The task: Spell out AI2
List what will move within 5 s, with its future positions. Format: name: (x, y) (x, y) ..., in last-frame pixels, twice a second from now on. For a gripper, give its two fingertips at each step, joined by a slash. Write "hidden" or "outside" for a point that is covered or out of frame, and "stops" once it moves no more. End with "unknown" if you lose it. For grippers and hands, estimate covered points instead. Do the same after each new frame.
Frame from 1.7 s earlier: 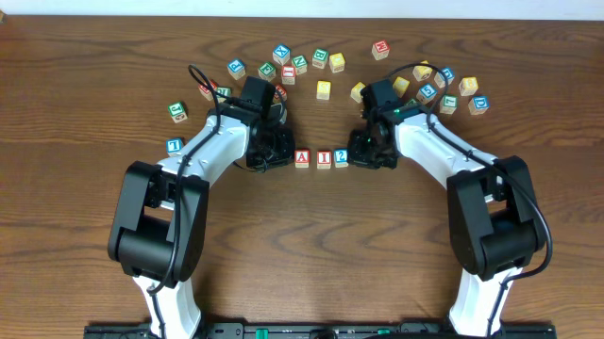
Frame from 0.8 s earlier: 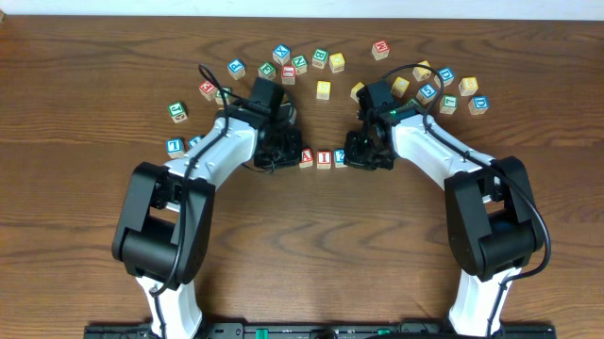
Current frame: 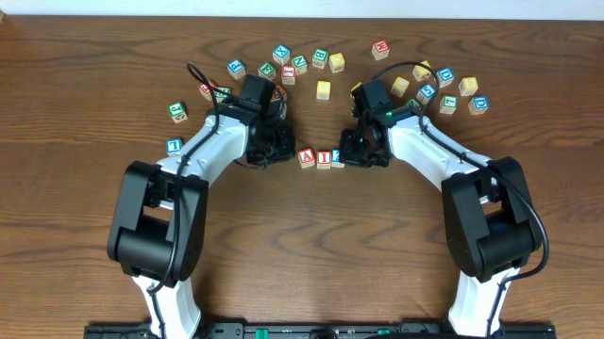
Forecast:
robot's right gripper: (347, 159)/(347, 159) (347, 158)/(347, 158) (347, 158)/(347, 158) (340, 159)/(340, 159) (345, 151)/(345, 151) (345, 157)/(345, 157) (342, 158)/(342, 158) (342, 159)/(342, 159) (344, 161)/(344, 161) (348, 160)/(348, 160) (353, 147)/(353, 147)

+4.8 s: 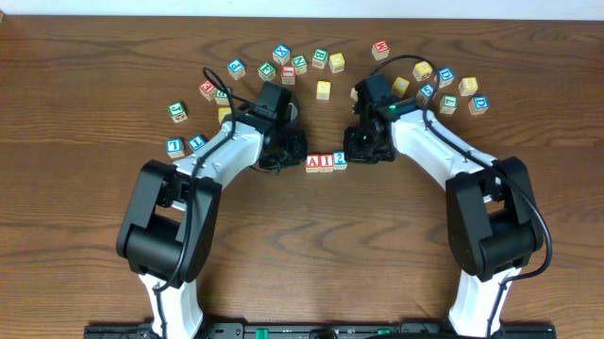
robot's left gripper: (300, 155)/(301, 155) (296, 148)/(298, 148) (296, 148)/(298, 148) (296, 148)/(298, 148) (296, 148)/(298, 148) (296, 148)/(298, 148) (250, 120)/(252, 119) (160, 100)/(204, 86) stops
robot's right gripper: (354, 155)/(354, 155) (342, 138)/(342, 138) (333, 141)/(333, 141) (335, 146)/(335, 146) (336, 149)/(336, 149) (335, 147)/(335, 147) (378, 107)/(384, 107) (425, 119)/(476, 130) (460, 161)/(519, 170) (485, 161)/(548, 176) (465, 173)/(523, 176)

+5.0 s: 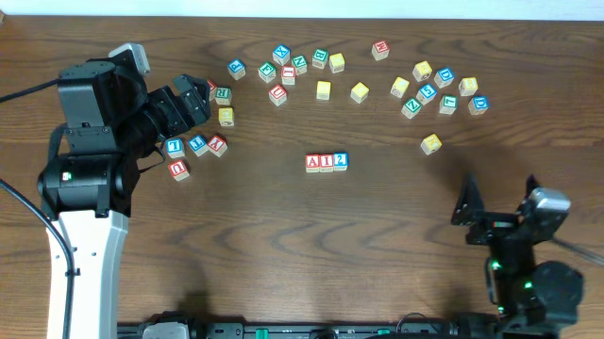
robot's left gripper: (158, 100)/(204, 86) (158, 100)/(204, 86) (158, 100)/(204, 86) (158, 100)/(204, 86) (148, 102)/(197, 89) (135, 148)/(191, 149) (136, 188)/(189, 185) (138, 196)/(190, 192) stops
robot's right gripper: (465, 173)/(523, 176) (447, 186)/(499, 187) (439, 191)/(488, 191) stops

